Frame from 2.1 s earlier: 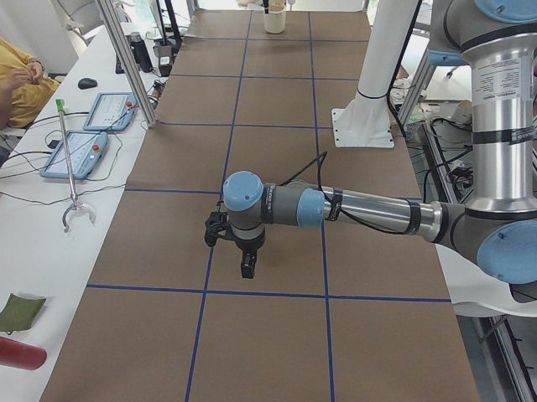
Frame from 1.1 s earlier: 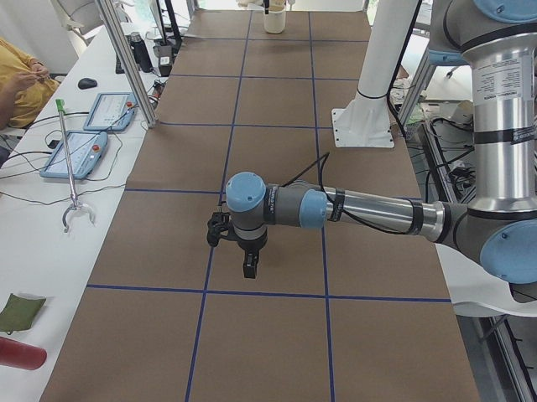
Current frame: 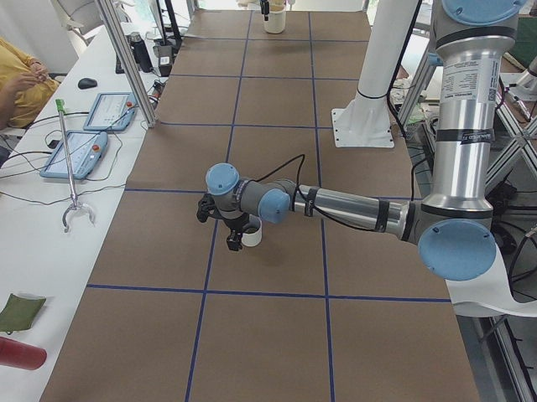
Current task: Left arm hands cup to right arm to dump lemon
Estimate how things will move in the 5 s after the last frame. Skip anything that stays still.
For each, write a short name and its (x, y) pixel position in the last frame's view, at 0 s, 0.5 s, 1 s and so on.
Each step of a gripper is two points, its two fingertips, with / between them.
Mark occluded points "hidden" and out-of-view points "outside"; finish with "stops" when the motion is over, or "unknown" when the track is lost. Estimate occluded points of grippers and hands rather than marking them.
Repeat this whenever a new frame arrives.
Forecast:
white mug: (251, 231) (251, 231) (251, 231) (245, 213) (238, 188) (230, 162) (234, 127) (240, 91) (236, 78) (230, 70) (227, 63)
robot's left gripper: (239, 247)/(246, 223) (240, 243)/(249, 221) (242, 243)/(251, 224) (245, 239)/(248, 231) (241, 222)/(241, 221) (230, 174)/(231, 173) (234, 120)/(234, 119) (244, 92)/(244, 91) (238, 76)/(238, 76) (233, 69)/(233, 69) (235, 61)/(234, 61)
robot's right gripper: (268, 23)/(265, 17) (268, 24)/(265, 18) (268, 24)/(265, 18) (268, 24)/(265, 18) (268, 24)/(265, 18) (265, 24)/(261, 18) (258, 26)/(252, 21) (246, 30)/(238, 24) (234, 45)/(228, 38) (238, 59)/(231, 52) (240, 68)/(234, 59)

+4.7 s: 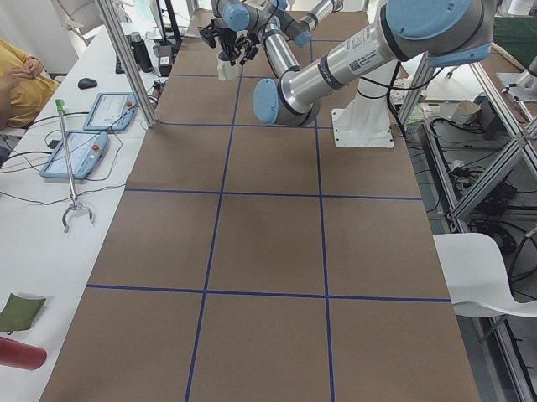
white mug: (227, 66) (227, 60) (227, 54) (229, 54) (231, 59) (234, 65) (235, 65) (237, 65) (238, 65) (242, 64) (245, 64)
robot's left gripper: (234, 66)/(233, 65) (236, 58)/(235, 58) (236, 51)/(236, 51) (237, 52)/(236, 51) (240, 63)/(240, 62) (241, 64)/(240, 64) (242, 64)/(241, 64) (243, 65)/(243, 64) (245, 64)/(245, 64) (249, 62)/(249, 62) (252, 62)/(252, 62)
robot's right gripper: (239, 64)/(232, 56) (241, 69)/(234, 60) (248, 74)/(240, 65) (250, 76)/(242, 67) (249, 73)/(242, 63) (254, 74)/(248, 64) (255, 74)/(249, 64) (254, 74)/(249, 63) (252, 72)/(247, 61) stops

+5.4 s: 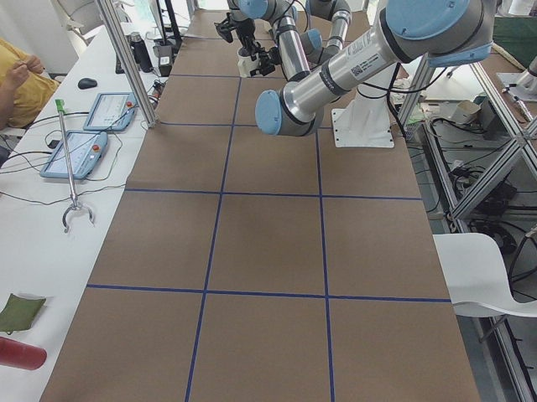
robot's left gripper: (254, 61)/(254, 61) (256, 61)/(256, 60) (257, 60)/(255, 58) (256, 49)/(245, 37) (244, 47)/(231, 34) (240, 55)/(228, 41) (241, 60)/(228, 47) (239, 65)/(227, 52) stops
robot's right gripper: (248, 72)/(243, 61) (247, 73)/(243, 62) (246, 73)/(242, 63) (247, 74)/(243, 64) (247, 68)/(243, 58) (245, 45)/(243, 37) (245, 20)/(246, 16) (252, 11)/(255, 11) (260, 7)/(263, 10) (264, 2)/(269, 12) outside/(271, 10)

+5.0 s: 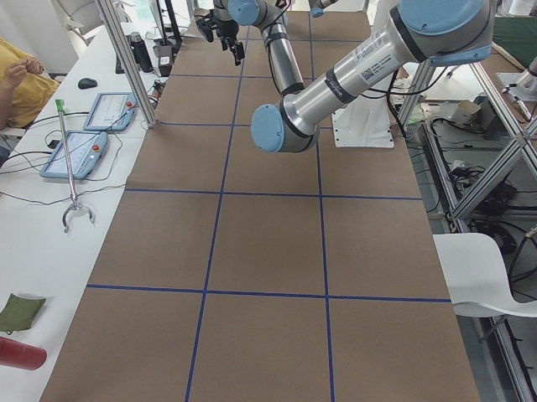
white mug: hidden hidden hidden hidden hidden hidden hidden hidden (221, 45) (230, 53) (239, 60)
robot's left gripper: (238, 66)/(226, 52) (237, 64)/(225, 50) (235, 64)/(224, 50) (236, 65)/(225, 51) (236, 66)/(226, 52) (234, 70)/(225, 56) (232, 68)/(226, 53) (236, 65)/(231, 50) (238, 63)/(232, 49) (240, 63)/(235, 49) (246, 65)/(240, 53)
robot's right gripper: outside/(271, 10) outside/(271, 10) outside/(273, 7) outside/(269, 3) outside outside outside/(234, 11) (218, 25)/(223, 30) (221, 57)/(223, 52) (230, 77)/(232, 67) (236, 79)/(238, 69)

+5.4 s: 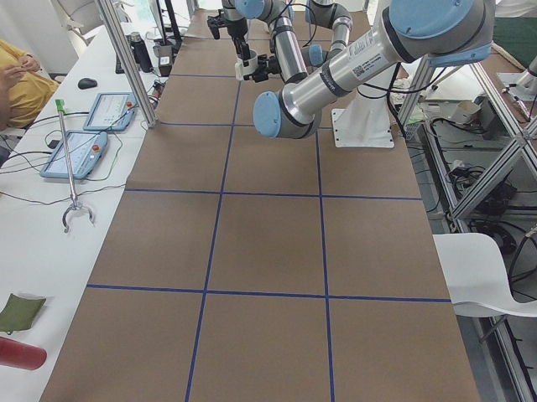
white mug: (247, 65) (248, 65) (248, 64) (248, 63) (248, 63) (248, 63) (246, 61) (243, 59) (240, 56) (240, 82) (241, 119)
robot's left gripper: (246, 67)/(240, 55) (249, 66)/(243, 56) (252, 61)/(246, 51) (255, 63)/(250, 54) (255, 63)/(251, 57) (255, 62)/(253, 59) (254, 61)/(254, 60) (254, 59)/(254, 58) (247, 54)/(247, 53) (240, 63)/(240, 63) (244, 105)/(244, 104)
robot's right gripper: (242, 76)/(243, 65) (243, 74)/(244, 63) (243, 75)/(244, 64) (243, 74)/(244, 63) (243, 73)/(244, 63) (243, 73)/(244, 63) (243, 73)/(244, 63) (247, 78)/(248, 66) (252, 84)/(252, 72) (246, 84)/(245, 73) (235, 75)/(234, 63)

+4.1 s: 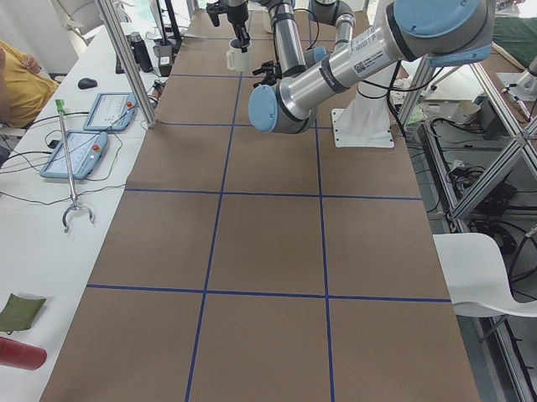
white mug: (239, 55) (240, 91) (242, 128) (243, 164) (245, 202) (247, 219) (248, 229) stops
robot's left gripper: (245, 53)/(245, 53) (240, 73)/(240, 72) (245, 115)/(245, 114) (239, 168)/(239, 167) (239, 208)/(240, 207) (244, 222)/(245, 221) (240, 226)/(245, 213) (216, 227)/(224, 205) (201, 255)/(212, 228) (202, 270)/(212, 242) (202, 265)/(211, 237)
robot's right gripper: (252, 84)/(251, 73) (243, 83)/(243, 71) (233, 71)/(232, 59) (232, 49)/(230, 40) (242, 35)/(238, 27) (246, 35)/(241, 27) (246, 35)/(241, 27) (248, 30)/(244, 22) (252, 17)/(250, 10) (263, 13)/(261, 6) (265, 12)/(263, 6)

